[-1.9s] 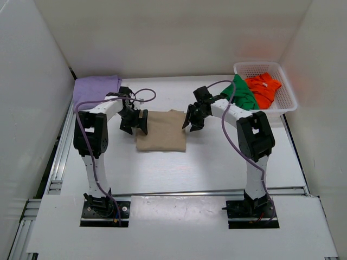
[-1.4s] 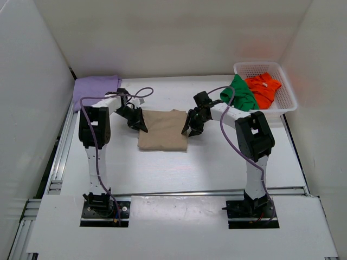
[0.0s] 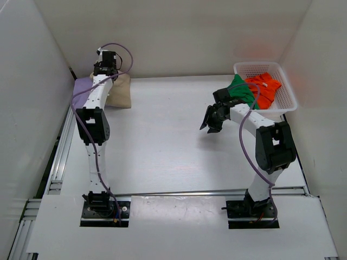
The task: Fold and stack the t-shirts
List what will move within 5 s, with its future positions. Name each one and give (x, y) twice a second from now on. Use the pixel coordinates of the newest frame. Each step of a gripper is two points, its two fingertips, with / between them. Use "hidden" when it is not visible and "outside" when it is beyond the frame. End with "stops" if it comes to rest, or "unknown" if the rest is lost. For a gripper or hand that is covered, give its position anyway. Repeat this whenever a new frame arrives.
folded beige t-shirt: (111, 89) (104, 89) (101, 90) stops
green t-shirt: (240, 95) (240, 95) (240, 95) (240, 95) (240, 95) (239, 96) (255, 81) (230, 106) (186, 140) (163, 155) (161, 157)
robot's left gripper: (99, 82)/(99, 82) (89, 81)/(89, 81) (78, 92)/(88, 91) (60, 87)/(72, 83) (90, 87)/(107, 86) (93, 96)/(111, 95) (91, 100)/(110, 99) (86, 101)/(106, 99) (82, 106)/(102, 103) (121, 150)/(137, 151) (131, 157)/(137, 159)
robot's right gripper: (201, 129)/(207, 132) (202, 129)/(208, 132) (201, 127)/(208, 130) (217, 107)/(224, 110) (246, 78)/(253, 86) (246, 91)/(246, 91) (268, 57)/(268, 57) (270, 32)/(270, 32) (174, 79)/(181, 84) (174, 123)/(184, 122) (185, 151)/(188, 150)

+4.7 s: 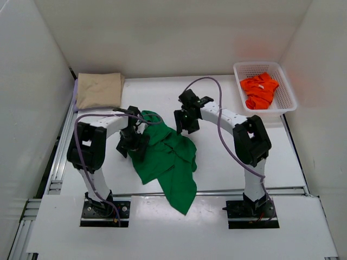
green t-shirt: (163, 155) (159, 159) (157, 157) (156, 155) (154, 153) (154, 143) (154, 133) (153, 127) stops
robot's left gripper: (127, 157)/(142, 160) (131, 149)/(131, 149) (131, 99)/(146, 102) (126, 145)/(142, 150) (138, 149)/(142, 150) (128, 117)/(138, 120) (128, 140)/(140, 144) (125, 164)/(137, 167) (126, 164)/(137, 166) (131, 163)/(131, 163) (115, 140)/(115, 140)
robot's right gripper: (177, 134)/(188, 133) (183, 162)/(183, 162) (166, 156)/(172, 152) (157, 131)/(167, 129) (172, 138)/(172, 138) (203, 148)/(203, 148) (206, 147)/(210, 148) (181, 146)/(187, 145) (174, 147)/(182, 146) (180, 147)/(180, 147) (207, 139)/(207, 139)

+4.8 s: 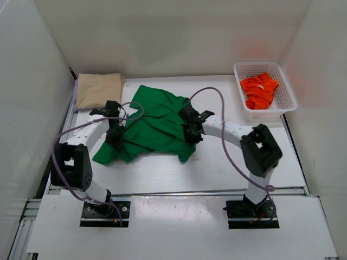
green t-shirt: (153, 126) (150, 131) (149, 134) (149, 134) (154, 121) (173, 72) (174, 96) (176, 120) (176, 124) (176, 124) (176, 119)
robot's left gripper: (119, 150)/(120, 150) (124, 167)/(124, 167) (120, 170)/(120, 170) (119, 170)/(120, 170) (114, 164)/(114, 164) (101, 46)/(102, 46) (112, 141)/(125, 143) (115, 138)/(126, 139) (116, 142)/(126, 142) (120, 144)/(120, 144) (114, 120)/(114, 120)
robot's right gripper: (189, 145)/(189, 145) (192, 149)/(197, 148) (156, 151)/(162, 148) (165, 151)/(165, 151) (185, 140)/(185, 140) (258, 41)/(258, 41) (220, 128)/(220, 128) (220, 147)/(220, 147) (221, 147)/(221, 147) (222, 148)/(222, 148) (230, 125)/(230, 125)

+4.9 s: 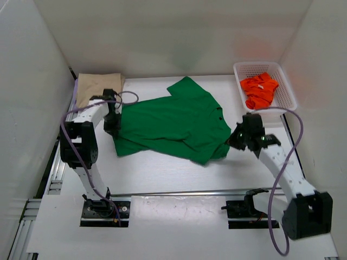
green t-shirt: (175, 123) (182, 87) (182, 105) (176, 141) (173, 146) (173, 144) stops
robot's left gripper: (116, 137)/(116, 137) (104, 44)/(104, 44) (115, 121)/(115, 121) (111, 159)/(111, 159) (111, 154)/(111, 154) (107, 156)/(107, 156) (104, 155)/(104, 155) (106, 155)/(106, 155) (106, 157)/(106, 157) (105, 156)/(107, 156) (91, 155)/(107, 154)
robot's right gripper: (226, 142)/(226, 142) (270, 42)/(270, 42) (238, 141)/(238, 141) (232, 167)/(232, 167) (225, 149)/(225, 149) (228, 143)/(228, 143) (231, 140)/(231, 140) (228, 137)/(228, 137) (224, 130)/(224, 130) (222, 129)/(224, 129) (222, 128)/(232, 133)

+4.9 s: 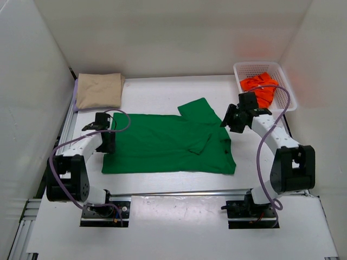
green t-shirt: (172, 142) (172, 142) (171, 144) (170, 148) (170, 150) stops
robot's left gripper: (93, 153)/(108, 153) (97, 163)/(113, 162) (108, 166)/(111, 166) (97, 173)/(106, 172) (114, 123)/(127, 127) (192, 151)/(199, 161) (198, 158)/(203, 164) (199, 162)/(199, 162) (187, 145)/(188, 146) (143, 128)/(155, 135) (98, 177)/(114, 175)
robot's right gripper: (221, 125)/(230, 129) (224, 159)/(237, 166) (226, 169)/(228, 171) (230, 178)/(230, 178) stops

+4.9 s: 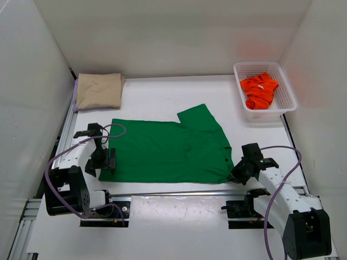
green t-shirt: (170, 150) (169, 152) (170, 157) (169, 160) (169, 160) (169, 160) (169, 161) (169, 162) (167, 170) (165, 170) (165, 168)
robot's left gripper: (96, 175)/(113, 174) (107, 179)/(109, 178) (104, 184)/(104, 184) (83, 172)/(102, 171) (93, 137)/(110, 134) (103, 129)/(117, 126) (113, 129)/(115, 128) (111, 133)/(111, 133) (104, 155)/(104, 155) (105, 136)/(105, 136) (107, 134)/(107, 134)
robot's right gripper: (229, 179)/(229, 179) (229, 179)/(229, 179) (233, 186)/(233, 186) (227, 158)/(242, 168) (195, 105)/(210, 108) (196, 109)/(204, 112) (201, 118)/(201, 118) (204, 120)/(204, 120) (220, 158)/(220, 158) (220, 154)/(220, 154) (221, 144)/(221, 144)

